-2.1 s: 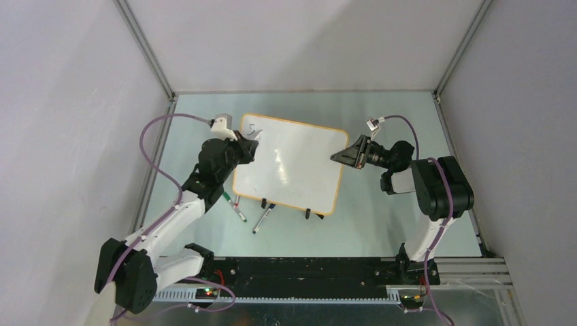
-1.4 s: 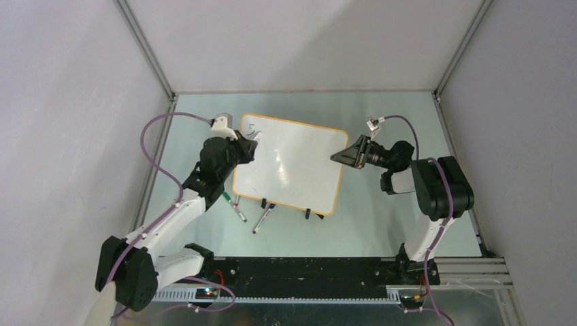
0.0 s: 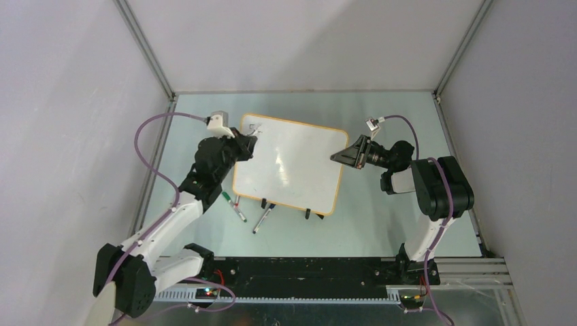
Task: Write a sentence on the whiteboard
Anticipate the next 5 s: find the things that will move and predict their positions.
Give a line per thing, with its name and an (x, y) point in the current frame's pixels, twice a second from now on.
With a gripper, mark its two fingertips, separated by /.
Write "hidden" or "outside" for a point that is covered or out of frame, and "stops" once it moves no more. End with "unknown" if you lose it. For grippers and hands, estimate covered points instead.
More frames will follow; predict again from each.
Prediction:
uncapped white marker: (250, 138) (249, 137) (249, 137) (249, 138) (249, 139) (249, 141) (250, 143) (251, 146) (248, 147) (244, 153) (243, 160)
robot's left gripper: (254, 137)/(254, 137) (253, 136)/(254, 136) (253, 137)/(253, 137) (254, 138)/(255, 138) (254, 139)/(255, 139) (254, 140)/(254, 140) (252, 144)/(253, 144) (255, 146)/(256, 145) (248, 146)/(248, 146) (245, 155)/(246, 155) (246, 160)/(247, 160)

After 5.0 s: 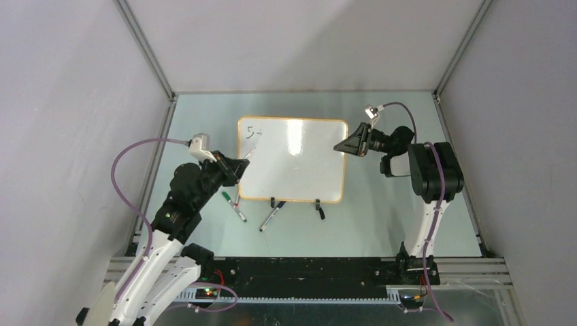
yellow-framed whiteboard: (291, 159) (295, 147) stops
uncapped white marker: (243, 160) (244, 160) (244, 161) (263, 168) (269, 163) (284, 158) (291, 162) (297, 165) (300, 166) stops
robot's left gripper: (246, 160)/(247, 160) (247, 161)/(247, 161) (246, 163)/(247, 163) (264, 171)/(264, 171) (271, 165)/(271, 165) (288, 161)/(288, 162) (293, 163)/(293, 164) (300, 168)/(300, 169) stops
robot's right gripper: (335, 146)/(335, 145) (340, 135)/(341, 129) (365, 127)/(367, 123) (331, 156)/(345, 146) (323, 187)/(334, 178) (310, 176)/(319, 176) (306, 162)/(313, 162) (304, 162)/(307, 162) (308, 164)/(308, 164) (305, 163)/(309, 164) (305, 162)/(305, 162)

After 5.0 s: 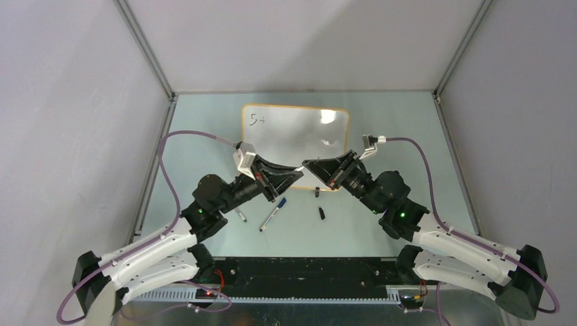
uncapped white marker: (303, 167) (317, 153) (314, 175) (311, 185) (312, 187) (309, 190) (311, 187) (313, 184) (310, 165) (309, 143) (308, 139)
robot's left gripper: (302, 170)/(302, 172) (294, 176)/(302, 188) (294, 171)/(301, 180) (307, 179)/(311, 186) (304, 177)/(308, 184) (310, 180)/(312, 185) (311, 180)/(312, 183) (313, 180)/(313, 180) (309, 158)/(309, 158) (305, 134)/(305, 134) (302, 131)/(302, 131)
robot's right gripper: (305, 161)/(305, 161) (324, 144)/(324, 144) (316, 165)/(316, 165) (311, 171)/(311, 171) (313, 173)/(313, 173) (307, 177)/(307, 177) (305, 176)/(306, 175) (316, 162)/(323, 154) (330, 171)/(338, 166) (323, 169)/(329, 161) (329, 159)/(333, 151)

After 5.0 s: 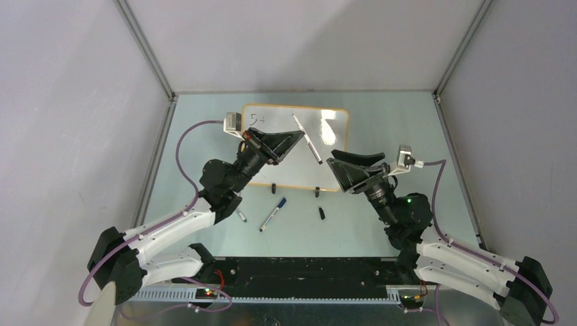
uncapped white marker: (307, 139) (309, 139) (310, 138) (316, 140) (330, 147) (318, 187) (309, 199) (303, 205) (298, 207) (295, 208) (315, 194)
robot's left gripper: (302, 131)/(302, 131) (306, 134)/(306, 134) (306, 135)/(306, 135) (299, 141)/(298, 139) (255, 147)/(269, 155) (281, 167)/(291, 191) (289, 189)/(292, 214) (293, 203)/(294, 208) (294, 209)/(294, 209) (293, 208)/(293, 208) (289, 189)/(293, 211)
robot's right gripper: (329, 157)/(333, 150) (312, 151)/(317, 145) (312, 148)/(314, 146) (320, 147)/(320, 147) (338, 153)/(339, 153) (327, 188)/(328, 187) (313, 204)/(313, 204) (307, 204)/(308, 203) (298, 206)/(305, 197) (297, 205)/(300, 202) (299, 202)/(300, 202)

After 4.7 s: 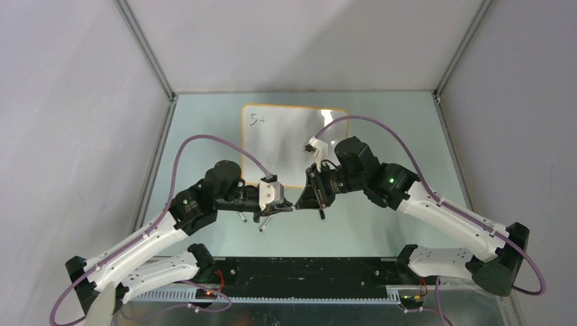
yellow-framed whiteboard: (295, 147) (295, 147) (295, 147) (295, 147) (299, 145) (310, 146) (316, 148) stops
uncapped white marker: (295, 208) (335, 181) (360, 164) (372, 155) (371, 154) (369, 155) (351, 154) (319, 146) (296, 138) (291, 136) (290, 135)
robot's left gripper: (293, 208)/(293, 208) (264, 167)/(279, 178) (219, 162)/(237, 155) (232, 147)/(245, 144) (248, 142)/(252, 141) (268, 149)/(268, 149) (271, 159)/(274, 160) (270, 155)/(274, 157) (272, 154)/(274, 154) stops
robot's right gripper: (296, 206)/(297, 204) (329, 177)/(330, 177) (371, 164)/(373, 164) (374, 153)/(375, 154) (372, 153)/(373, 153) (371, 155)/(372, 155) (355, 160)/(356, 160) (319, 143)/(320, 143) (293, 135)/(294, 134) (290, 135)/(291, 135) (289, 133)/(290, 132)

